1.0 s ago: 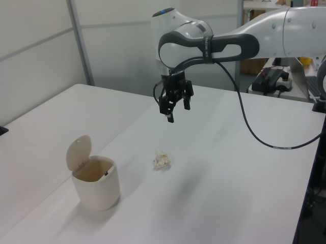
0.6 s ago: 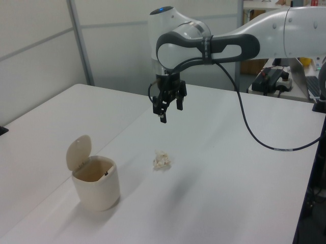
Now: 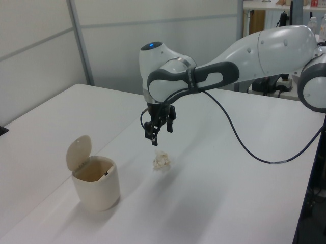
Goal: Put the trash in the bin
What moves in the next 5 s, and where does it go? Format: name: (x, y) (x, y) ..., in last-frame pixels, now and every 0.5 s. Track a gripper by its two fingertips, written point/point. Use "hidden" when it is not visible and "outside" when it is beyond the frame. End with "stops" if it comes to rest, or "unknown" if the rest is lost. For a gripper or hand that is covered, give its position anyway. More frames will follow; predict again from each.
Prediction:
crumpled white paper: (161, 160) (161, 160) (161, 160) (158, 156) (148, 143) (123, 145) (100, 165) (100, 178) stops
gripper: (170, 132)/(156, 144) (170, 142)/(157, 156) (171, 150)/(158, 165) (165, 158)/(158, 165) (151, 138)/(147, 141) (124, 146)/(119, 148) (105, 159)/(97, 161) (112, 156)/(91, 162) (138, 144)/(116, 156) (170, 129)/(155, 145) (179, 118)/(164, 132)

